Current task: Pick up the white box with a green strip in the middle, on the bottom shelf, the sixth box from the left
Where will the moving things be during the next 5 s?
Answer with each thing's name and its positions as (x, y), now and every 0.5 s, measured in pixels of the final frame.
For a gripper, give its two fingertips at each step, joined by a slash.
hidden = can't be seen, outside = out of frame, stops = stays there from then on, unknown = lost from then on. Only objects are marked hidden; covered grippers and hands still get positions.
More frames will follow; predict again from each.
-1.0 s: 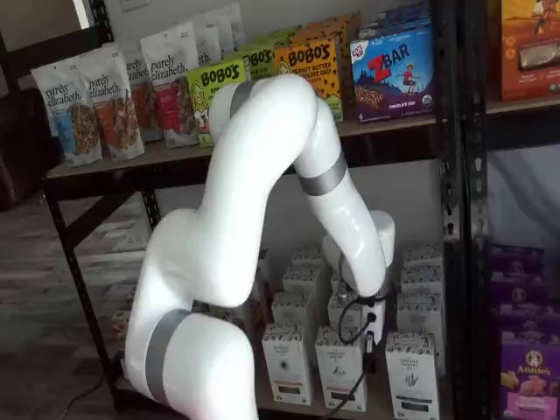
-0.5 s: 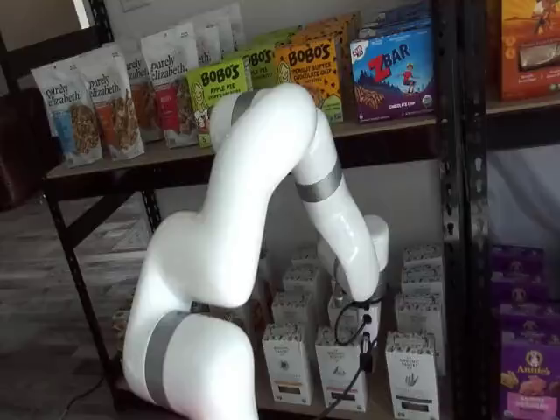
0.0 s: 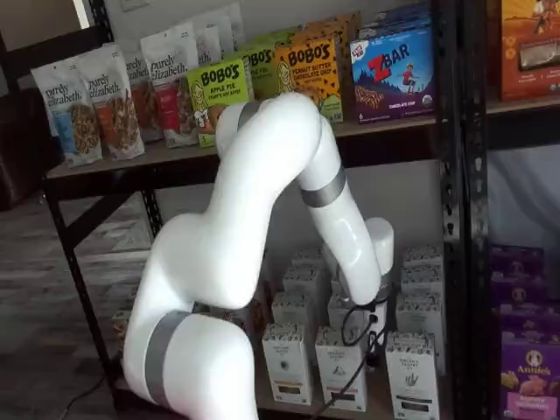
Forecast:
white box with green strip: (413, 378) (413, 378) (413, 378) (413, 378) (413, 378) (413, 378) (413, 378) (413, 378) (411, 382) (407, 388) (393, 398)
gripper: (373, 362)/(375, 328) (380, 358)/(382, 325) (387, 362)/(388, 328) (392, 365)/(393, 332) (397, 371)/(397, 340) (397, 369)/(397, 336) (399, 366)/(399, 340) (400, 362)/(400, 337) (398, 361)/(399, 342) (393, 372)/(394, 352) (379, 381)/(380, 361)

